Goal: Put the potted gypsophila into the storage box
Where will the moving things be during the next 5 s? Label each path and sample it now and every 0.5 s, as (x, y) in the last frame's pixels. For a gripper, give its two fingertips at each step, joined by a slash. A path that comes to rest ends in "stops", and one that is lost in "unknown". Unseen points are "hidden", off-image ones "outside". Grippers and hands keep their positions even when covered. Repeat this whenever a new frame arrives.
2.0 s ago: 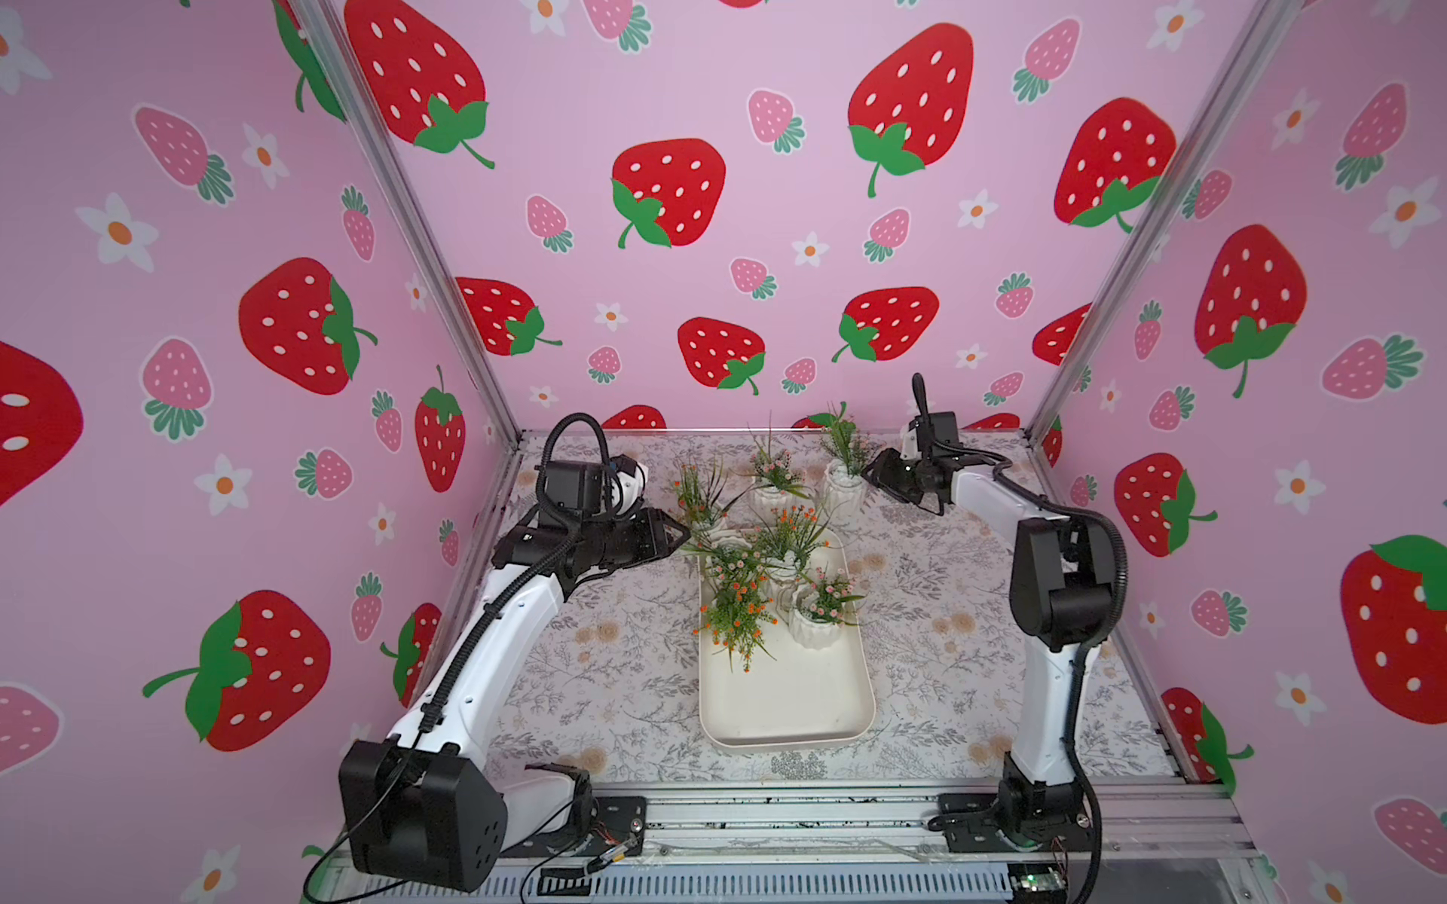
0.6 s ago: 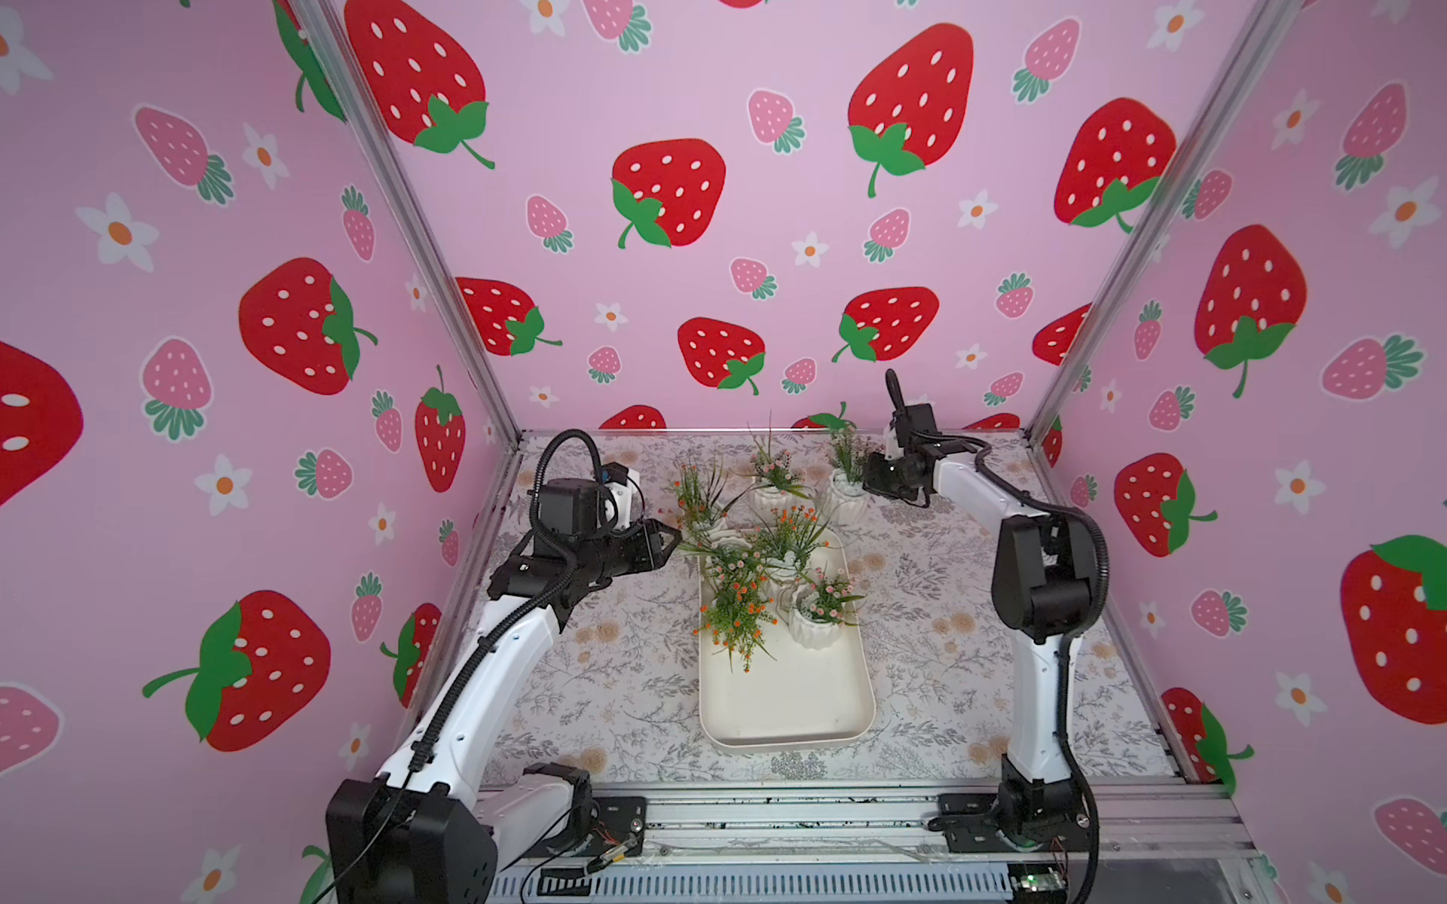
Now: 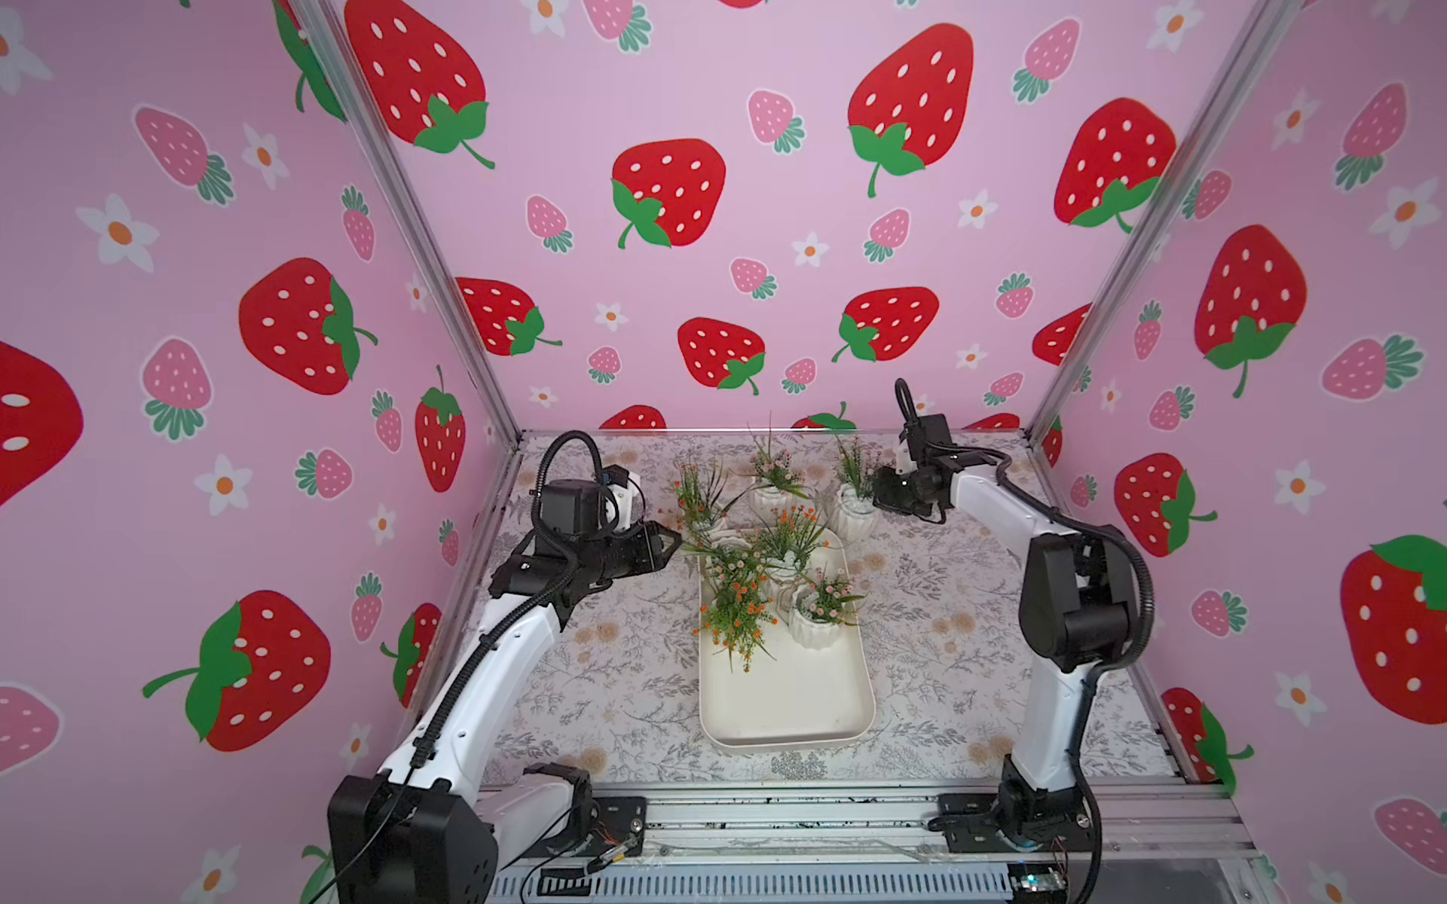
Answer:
pink gypsophila in white ribbed pot: (855, 493) (882, 484) (875, 546) (860, 613) (815, 667) (768, 682) (746, 681) (733, 680) stops
robot's left gripper: (664, 539)/(680, 536) (677, 543)/(692, 541) (693, 546)/(708, 547) (697, 549)/(712, 550) (693, 552)/(709, 553) (689, 551)/(705, 552) (689, 551)/(705, 552) (688, 552)/(704, 553) (686, 553)/(702, 553) (663, 551)/(682, 549) (642, 552)/(659, 543)
robot's right gripper: (875, 499)/(880, 500) (901, 496)/(906, 497) (915, 529)/(920, 529) (885, 599)/(888, 597) (826, 659)/(830, 655) (786, 657)/(789, 653) (768, 665)/(772, 662) (753, 666)/(757, 664) (758, 652)/(774, 641) (839, 576)/(863, 569) (844, 507)/(866, 511)

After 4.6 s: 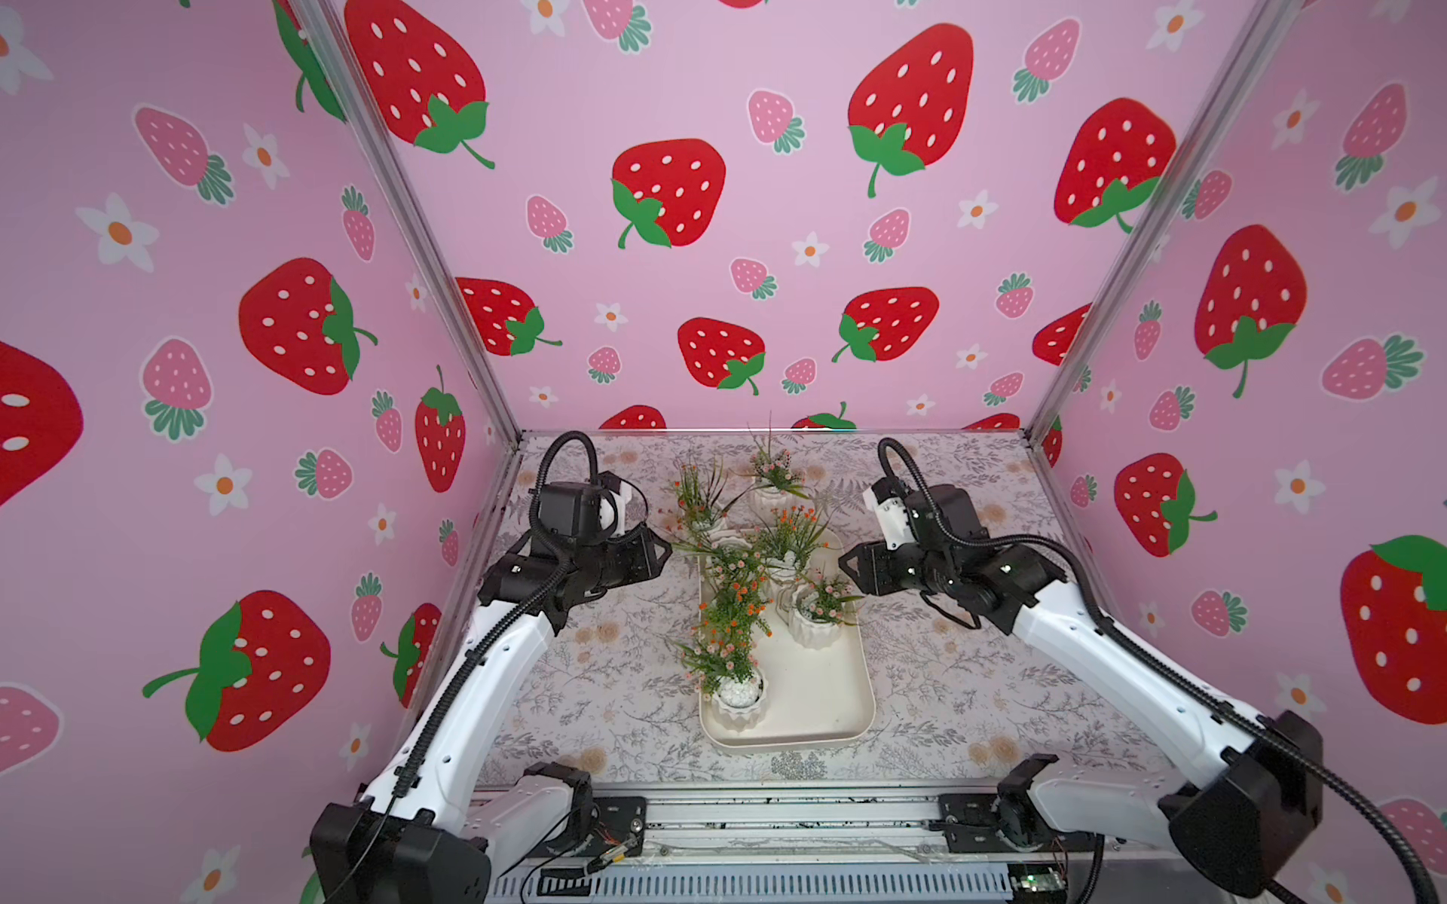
long-leaved pink gypsophila in white pot: (775, 481) (775, 481) (775, 481) (775, 481) (775, 481) (778, 481) (778, 484) (786, 492) (806, 491) (832, 483) (860, 484)
robot's left gripper: (652, 549)/(671, 545) (642, 552)/(659, 543) (645, 537)/(660, 530) (646, 537)/(659, 529) (645, 537)/(659, 529) (645, 537)/(659, 529) (645, 537)/(659, 529) (645, 538)/(658, 530) (646, 535)/(659, 527) (666, 536)/(679, 530) (691, 542)/(705, 540)
robot's right gripper: (841, 562)/(866, 557) (840, 501)/(860, 506) (810, 493)/(826, 500) (791, 484)/(804, 492) (786, 477)/(795, 482) (786, 482)/(793, 485) (789, 484)/(793, 485) (794, 488)/(798, 489) (823, 486)/(826, 488) (851, 476)/(855, 478) (881, 477)/(885, 478)

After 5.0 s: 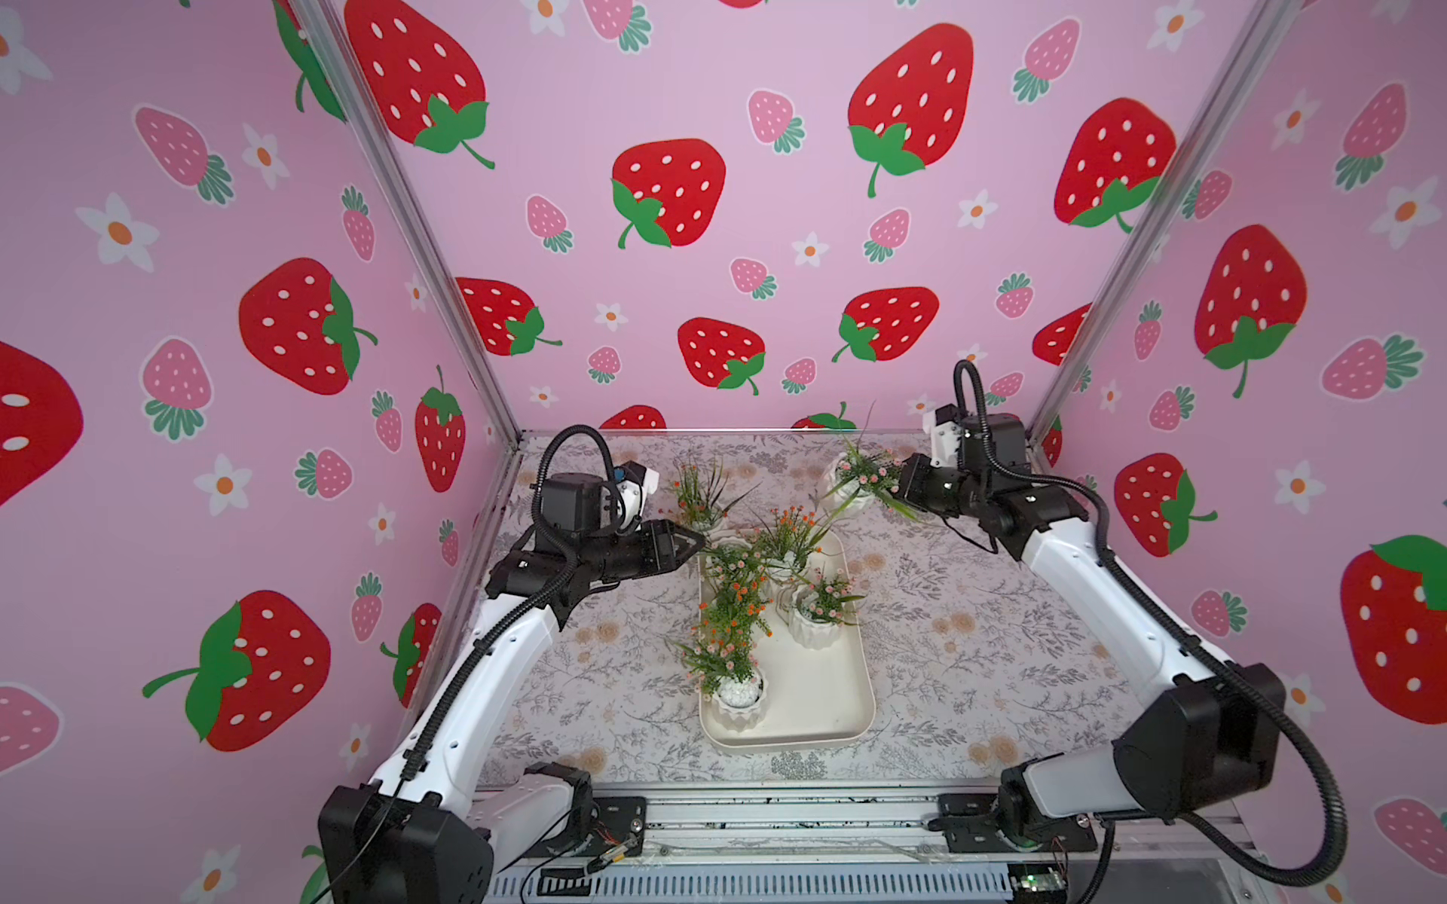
long-leaved pink gypsophila in white pot: (859, 481) (873, 520) (873, 581) (871, 640) (846, 653) (824, 657) (804, 647) (790, 632) stops
robot's left gripper: (690, 542)/(703, 539) (709, 549)/(723, 550) (720, 561)/(735, 569) (729, 568)/(744, 581) (733, 572)/(748, 586) (732, 572)/(748, 586) (734, 574)/(749, 588) (735, 578)/(751, 593) (733, 578)/(749, 593) (702, 560)/(723, 570) (657, 546)/(680, 547)
robot's right gripper: (880, 475)/(883, 477) (891, 513)/(894, 514) (894, 564)/(898, 564) (887, 623)/(890, 622) (854, 650)/(858, 649) (836, 646)/(840, 644) (819, 640)/(823, 639) (806, 626)/(810, 626) (796, 625)/(810, 624) (840, 590)/(861, 587) (871, 541)/(892, 542)

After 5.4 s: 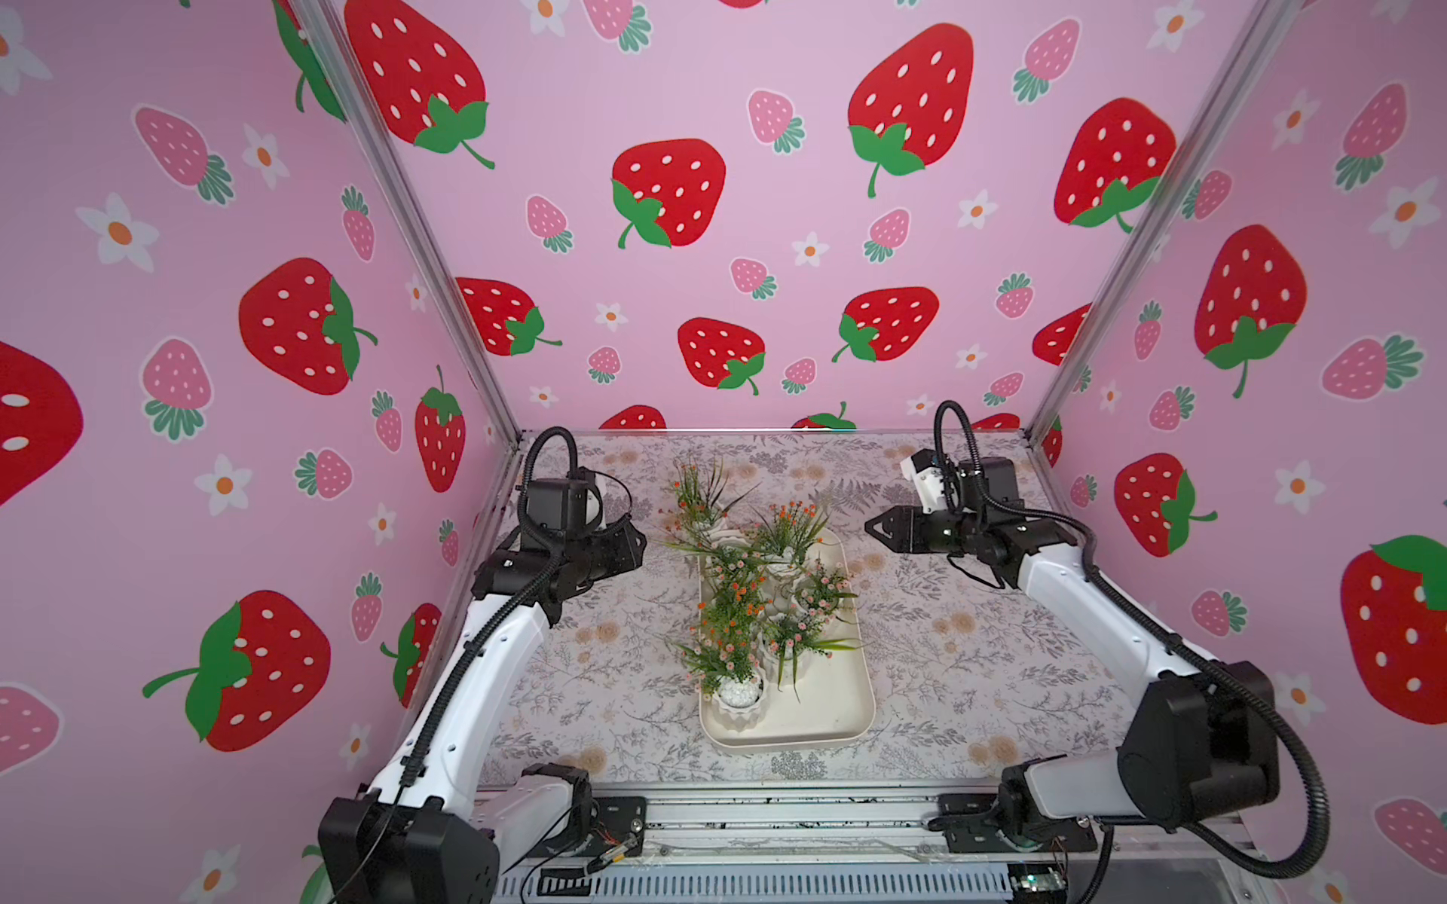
robot's left gripper: (625, 542)/(646, 536) (617, 542)/(633, 531) (623, 530)/(637, 518) (650, 539)/(661, 528) (673, 521)/(683, 510) stops

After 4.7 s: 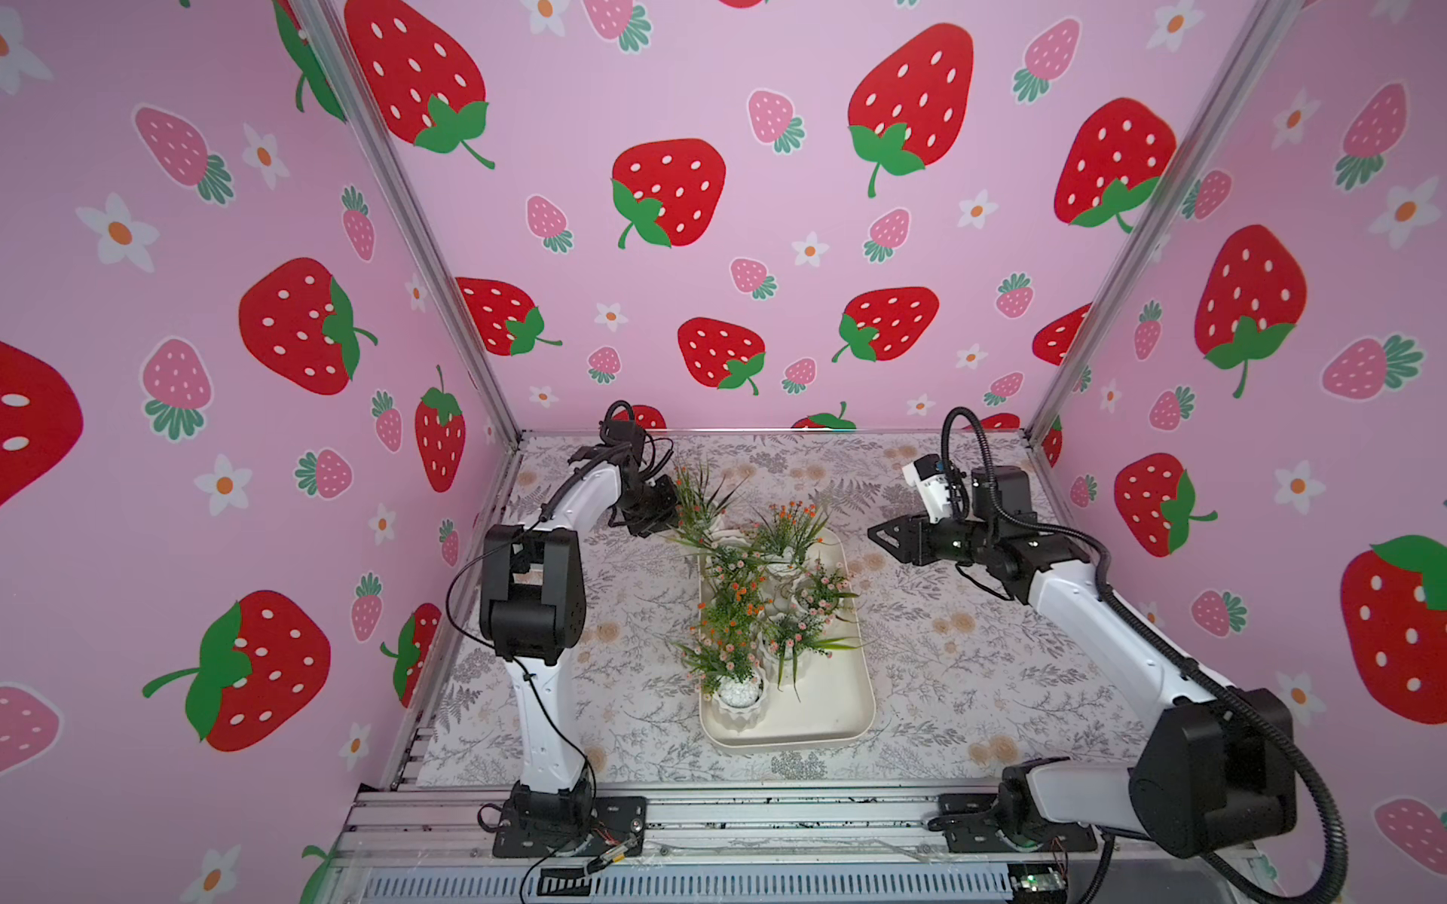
orange gypsophila in white pot: (699, 513) (701, 513) (701, 513) (701, 513) (696, 495) (696, 479) (746, 515) (797, 568) (842, 625) (842, 662) (834, 678)
robot's left gripper: (681, 518)/(684, 516) (684, 523)/(689, 519) (683, 521)/(687, 519) (682, 521)/(686, 519) (674, 498)/(677, 496) (675, 481)/(678, 479) (720, 509)/(724, 508) (775, 554)/(780, 554) (825, 607)/(829, 609) (827, 643)/(831, 645) (825, 652)/(829, 654)
robot's right gripper: (870, 532)/(886, 529) (871, 533)/(887, 530) (872, 533)/(887, 529) (872, 532)/(888, 529) (876, 530)/(892, 527) (886, 534)/(903, 530) (900, 551)/(917, 545) (909, 565)/(926, 560) (915, 570)/(933, 567) stops

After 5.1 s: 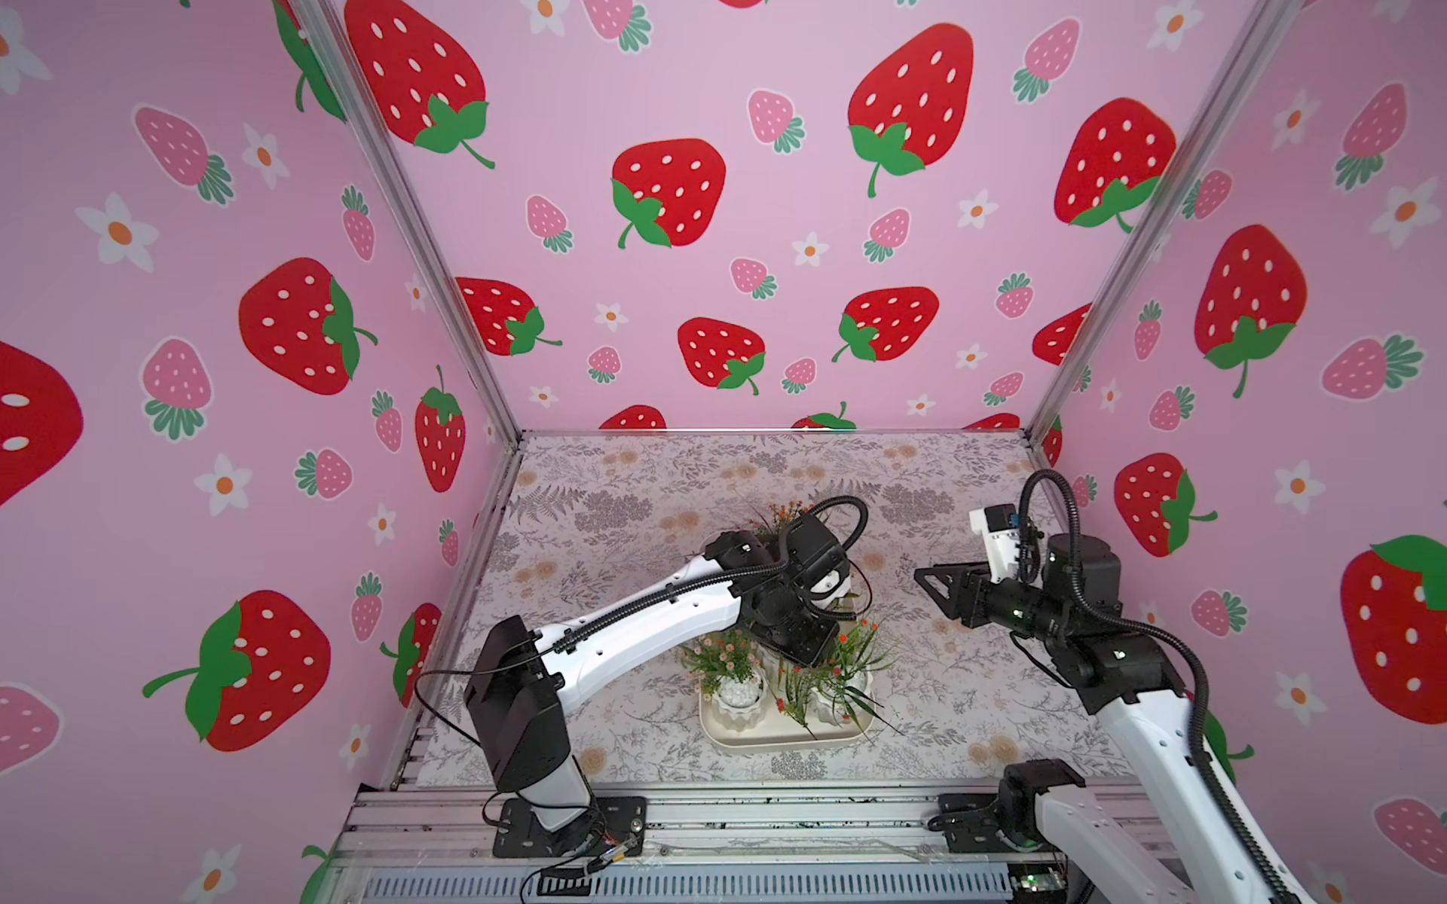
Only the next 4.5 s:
orange gypsophila in white pot: (832, 680) (821, 687) (812, 690) stops
robot's left gripper: (823, 656)/(827, 658) (811, 667)/(815, 669) (807, 673)/(811, 675) (800, 672)/(816, 681) (805, 645)/(827, 658) (766, 560)/(793, 574) (591, 543)/(623, 532) (575, 568)/(614, 556) stops
robot's right gripper: (916, 573)/(934, 570) (915, 581)/(933, 579) (916, 585)/(934, 583) (915, 586)/(934, 584) (915, 587)/(934, 585) (918, 570)/(940, 569) (930, 539)/(967, 539) (945, 545)/(989, 547) (972, 565)/(1017, 568) (960, 559)/(1004, 558)

